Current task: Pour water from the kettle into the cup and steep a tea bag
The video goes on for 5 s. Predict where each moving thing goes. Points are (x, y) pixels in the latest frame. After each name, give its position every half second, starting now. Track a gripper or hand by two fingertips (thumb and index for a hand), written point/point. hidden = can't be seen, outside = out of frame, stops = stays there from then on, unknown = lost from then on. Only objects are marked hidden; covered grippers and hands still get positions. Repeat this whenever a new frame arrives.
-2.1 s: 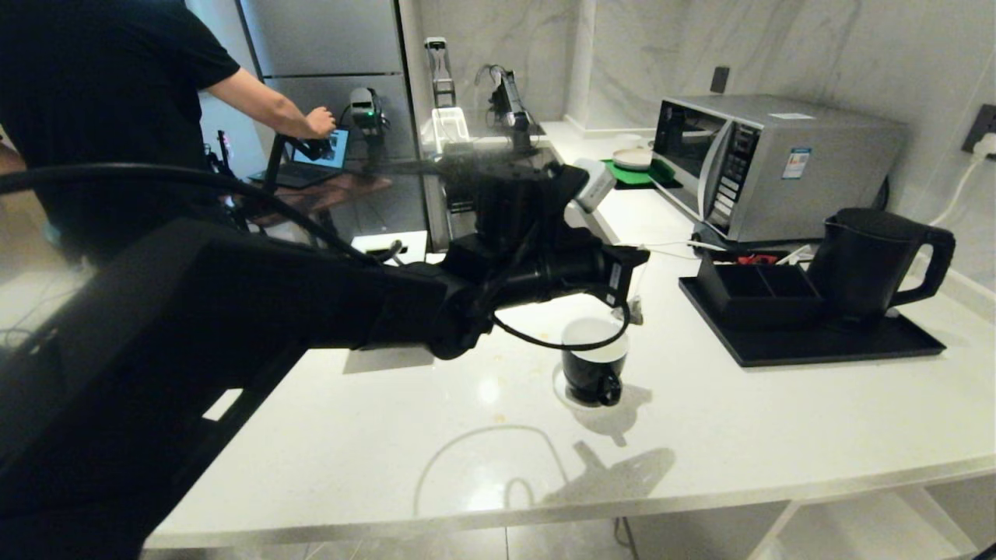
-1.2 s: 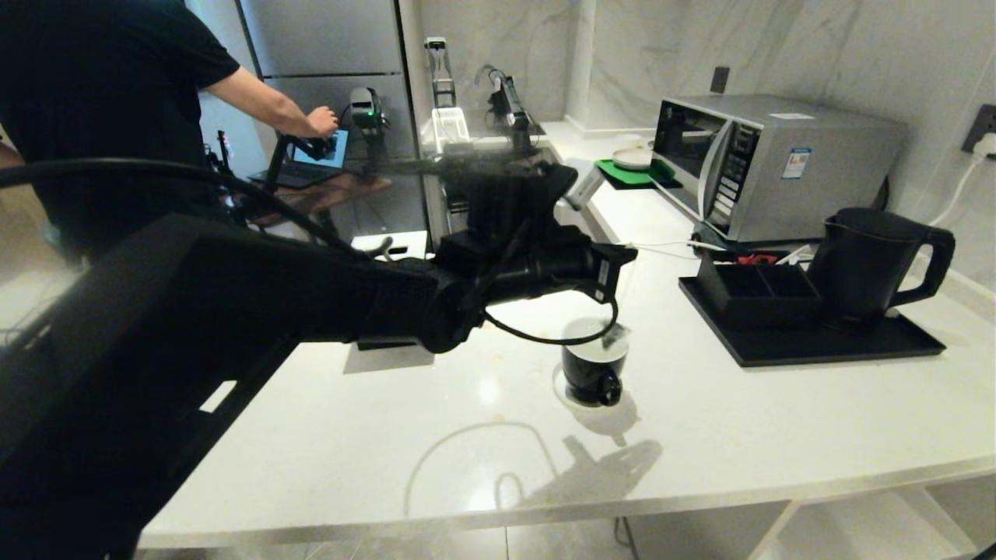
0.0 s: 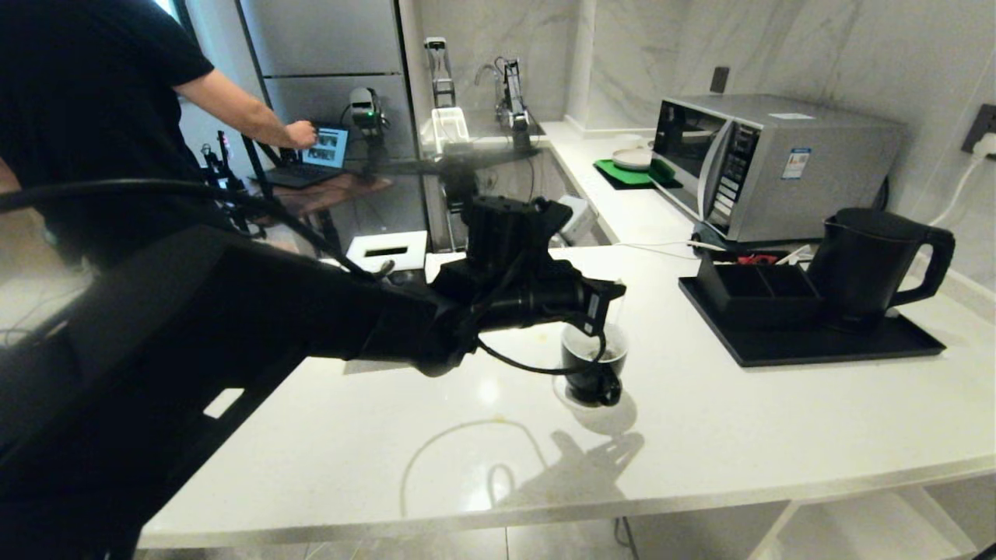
tea bag: (604, 359) (599, 367) (598, 362) (605, 340) (609, 335) (602, 357) (596, 372) (598, 358) (599, 336) (590, 329) (584, 347)
human hand on the right: (308, 142)/(317, 134) (310, 140)/(319, 133) (314, 138)/(325, 130) (319, 136)/(331, 126) (322, 135)/(331, 126) outside outside outside (340, 140)/(351, 133) (346, 142)/(357, 136) (355, 166)/(368, 161)
robot's left gripper: (621, 287)/(622, 288) (609, 308)/(611, 309) (609, 299)/(611, 299) (617, 250)/(619, 250) (619, 243)/(620, 244) (613, 283)/(614, 284) (613, 313)/(615, 314) (611, 296)/(612, 297) (610, 242)/(611, 243) (597, 243)/(599, 244) (590, 278)/(592, 279)

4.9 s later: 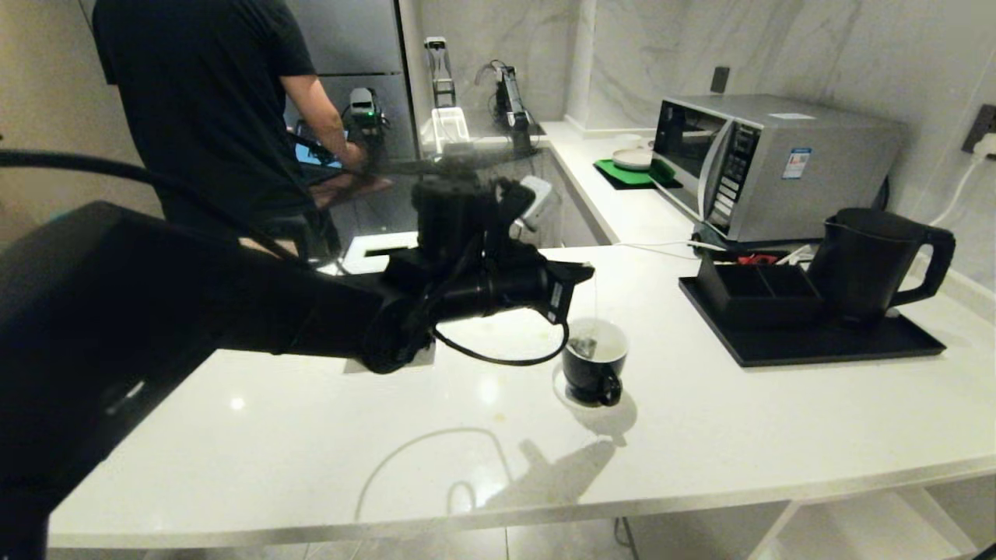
tea bag: (584, 347) hidden hidden hidden hidden (566, 260) (525, 233) (484, 206) (458, 198) (403, 194) (372, 207)
robot's left gripper: (592, 271)/(594, 272) (582, 301)/(583, 301) (579, 301)/(581, 302) (601, 245)/(602, 246) (603, 208)/(604, 209) (581, 149)/(583, 149) (530, 108)/(532, 108) (474, 93)/(476, 94) (429, 94)/(431, 94) (384, 93)/(386, 93) (359, 117)/(360, 117)

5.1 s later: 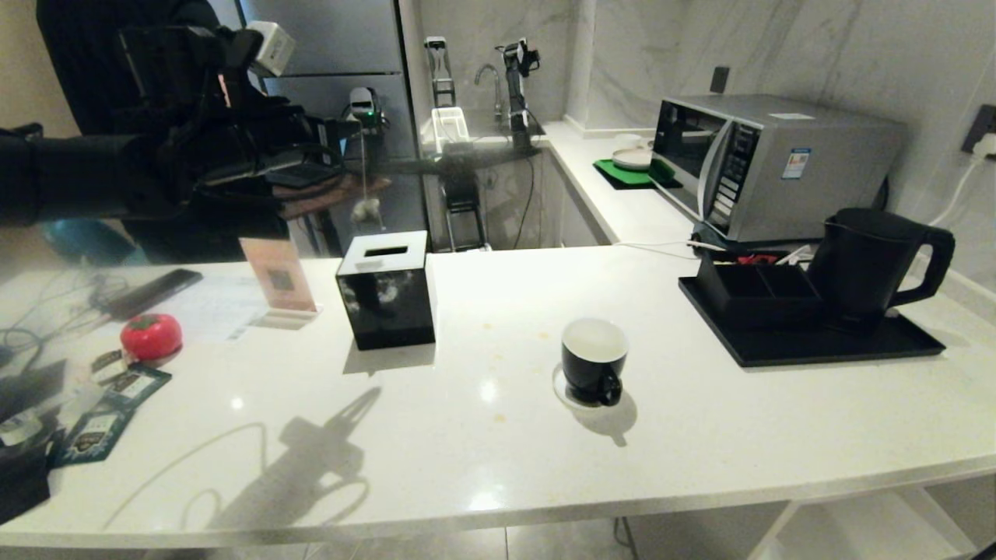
tea bag: (366, 212) (376, 227) (385, 242) (388, 246) (390, 250) (388, 252) hidden hidden hidden hidden hidden
human hand on the right: outside outside (317, 111)/(325, 116) (339, 127)/(350, 127) (351, 131)/(363, 134) (354, 120)/(364, 132) (352, 114)/(361, 126) (343, 107)/(353, 113) (341, 129)/(351, 127) (340, 149)/(349, 146) (341, 152)/(351, 149)
robot's left gripper: (357, 127)/(358, 127) (355, 148)/(356, 149) (365, 165)/(366, 165) (371, 178)/(372, 178) (368, 181)/(369, 181) (372, 190)/(373, 190) (380, 201)/(381, 202) (380, 198)/(381, 199) (369, 200)/(390, 206) (358, 190)/(397, 200) (348, 173)/(395, 185)

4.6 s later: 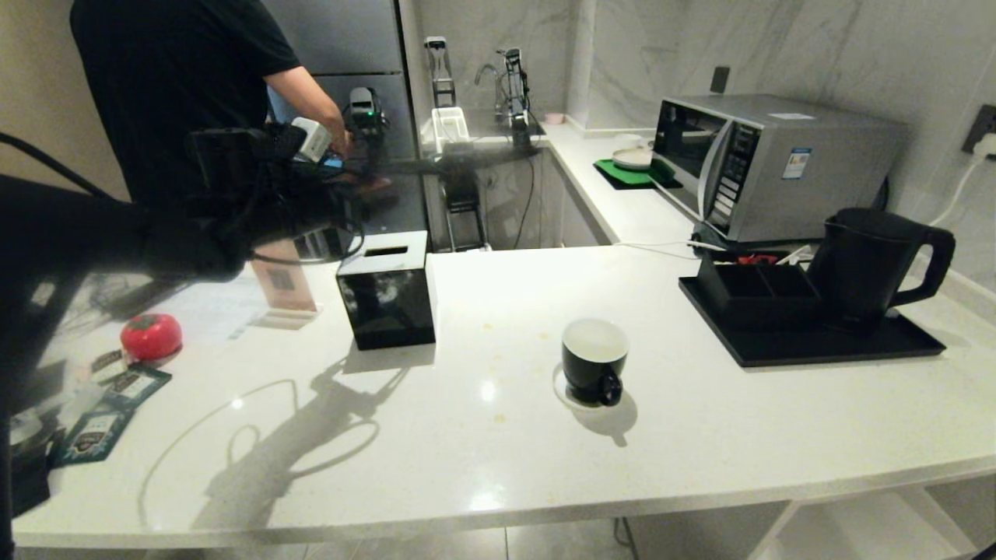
human hand on the right: (339, 152)/(349, 149) (341, 152)/(352, 149) (344, 151)/(354, 148) (349, 156)/(360, 151) (356, 161)/(366, 155) stops
robot's left gripper: (356, 187)/(398, 198) (345, 168)/(394, 181) (317, 169)/(372, 182) (294, 188)/(331, 196) (277, 241)/(279, 242) (201, 337)/(203, 337) (166, 444)/(169, 444) (90, 514)/(93, 514) outside outside outside

